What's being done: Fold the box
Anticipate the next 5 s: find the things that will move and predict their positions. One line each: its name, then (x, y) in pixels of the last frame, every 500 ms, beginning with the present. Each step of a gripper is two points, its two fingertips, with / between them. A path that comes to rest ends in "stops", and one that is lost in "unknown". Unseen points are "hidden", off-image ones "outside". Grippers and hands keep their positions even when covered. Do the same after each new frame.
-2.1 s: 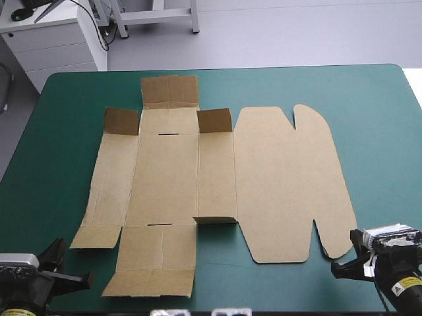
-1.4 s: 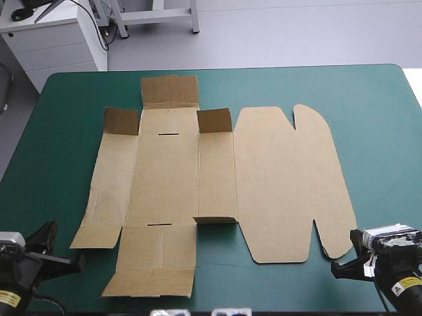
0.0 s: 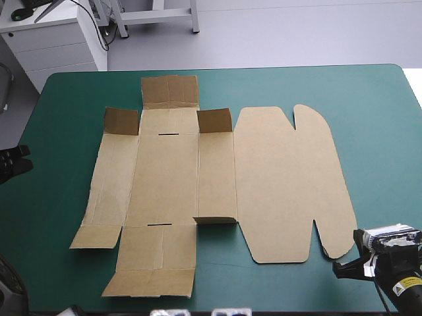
left gripper: (29, 151)/(33, 166) (49, 187)/(58, 193) (63, 195)/(74, 188) (78, 196)/(86, 192) (92, 197)/(98, 195) (94, 190)/(98, 188) (95, 184)/(99, 181) (93, 188)/(105, 176) (79, 189)/(101, 174) (65, 188)/(90, 174) (108, 175)/(121, 166)

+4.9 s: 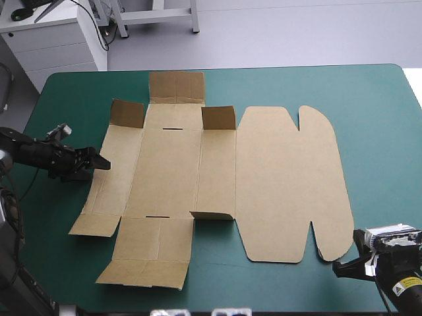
brown cardboard box: (214, 181) (215, 182) (217, 184) (219, 185) (212, 187) (218, 185) (232, 195) (243, 204) stops
left gripper: (93, 176)/(111, 165) (113, 176)/(123, 169) (117, 177)/(125, 172) (121, 179)/(127, 176) (128, 155)/(132, 154) (158, 131)/(163, 132) (204, 124)/(206, 127) (224, 128)/(225, 132) (232, 124)/(232, 130) stops
right gripper: (356, 231)/(335, 264) (356, 231)/(335, 264) (356, 231)/(335, 264) (356, 231)/(335, 263) (356, 231)/(335, 263) (356, 231)/(335, 263) (356, 230)/(335, 263) (361, 220)/(339, 251) (369, 201)/(347, 227) (352, 116)/(334, 125) (339, 105)/(329, 100)

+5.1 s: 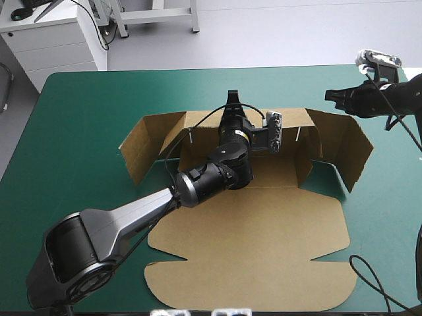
brown cardboard box: (245, 205) (242, 206) (241, 207) (241, 207) (241, 207) (241, 207) (242, 207) (245, 207) (254, 209) (261, 211) (264, 211)
left gripper: (233, 124)/(233, 130) (234, 124)/(234, 130) (234, 124)/(234, 130) (235, 124)/(235, 130) (235, 124)/(235, 130) (235, 124)/(235, 130) (235, 124)/(235, 131) (236, 122)/(235, 134) (241, 125)/(241, 149) (246, 129)/(247, 164) (221, 121)/(234, 160)
right gripper: (338, 105)/(329, 98) (329, 128)/(325, 123) (315, 149)/(314, 148) (313, 156)/(312, 160) (312, 161)/(311, 164) (303, 158)/(302, 161) (298, 149)/(299, 153) (303, 139)/(308, 145) (305, 139)/(310, 144) (307, 138)/(313, 143) (309, 137)/(315, 141)

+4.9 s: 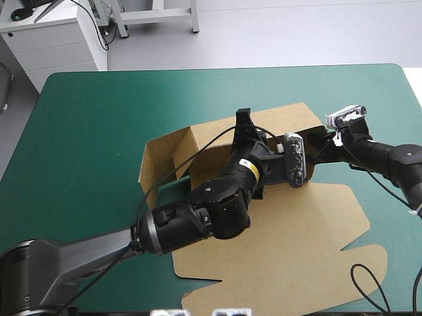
brown cardboard box: (261, 211) (271, 210) (242, 203) (223, 203) (218, 204) (217, 203) (218, 202) (219, 200) (221, 203) (224, 206) (213, 186)
left gripper: (245, 134)/(251, 175) (154, 87)/(188, 119) (100, 113)/(121, 128) (81, 129)/(94, 137) (84, 131)/(96, 140) (84, 131)/(96, 140) (84, 131)/(96, 140) (84, 131)/(96, 140) (83, 131)/(95, 139) (82, 131)/(95, 139) (74, 121)/(83, 128)
right gripper: (308, 138)/(313, 143) (313, 132)/(319, 136) (289, 119)/(295, 121) (274, 120)/(282, 120) (270, 122)/(278, 122) (272, 116)/(281, 116) (278, 110)/(291, 111) (283, 104)/(301, 106) (280, 116)/(294, 117) (275, 132)/(284, 130) (276, 119)/(283, 117)

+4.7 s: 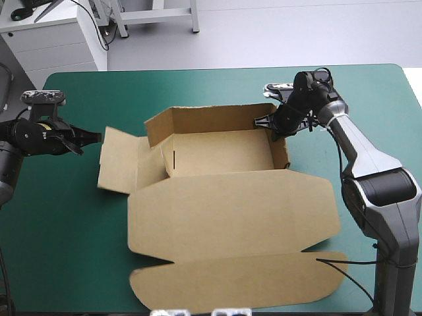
brown cardboard box: (225, 207) (206, 174) (187, 142) (196, 149) (190, 158) (194, 172) (197, 178) (196, 188) (186, 193) (176, 196) (183, 202)
left gripper: (82, 131)/(94, 139) (69, 115)/(76, 122) (56, 99)/(59, 106) (94, 96)/(97, 102) (102, 114)/(104, 119) (113, 117)/(113, 120) (116, 121)/(116, 126) (118, 130)/(118, 135) (114, 142)/(114, 147) (105, 150)/(107, 155) (103, 152)/(112, 154)
right gripper: (274, 138)/(280, 135) (277, 108)/(285, 107) (280, 78)/(289, 79) (267, 78)/(276, 80) (250, 81)/(260, 82) (241, 87)/(250, 88) (236, 93)/(244, 94) (222, 101)/(231, 102) (210, 107)/(219, 107) (205, 110)/(214, 110) (220, 119)/(229, 119)

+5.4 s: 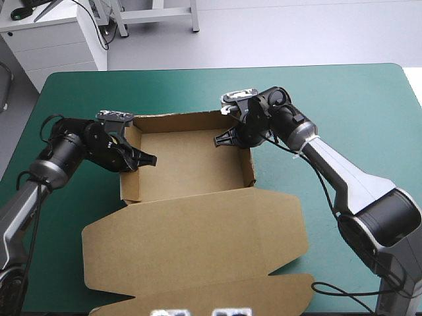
brown cardboard box: (195, 223) (194, 226) (193, 229) (193, 230) (193, 230) (192, 230) (192, 230) (192, 229) (197, 227) (214, 220) (231, 213)
left gripper: (121, 166)/(136, 167) (126, 168)/(144, 170) (132, 170)/(151, 173) (127, 159)/(150, 165) (116, 134)/(137, 141) (90, 130)/(108, 148) (76, 202)/(90, 234) (79, 236)/(93, 266) (78, 242)/(92, 272) (75, 251)/(91, 281) (72, 259)/(89, 290)
right gripper: (237, 145)/(247, 145) (235, 149)/(246, 148) (233, 154)/(246, 152) (233, 136)/(249, 133) (230, 113)/(248, 109) (235, 127)/(252, 123) (242, 148)/(251, 146) (240, 144)/(251, 141) (242, 135)/(259, 131) (255, 133)/(268, 129) (268, 131)/(277, 128)

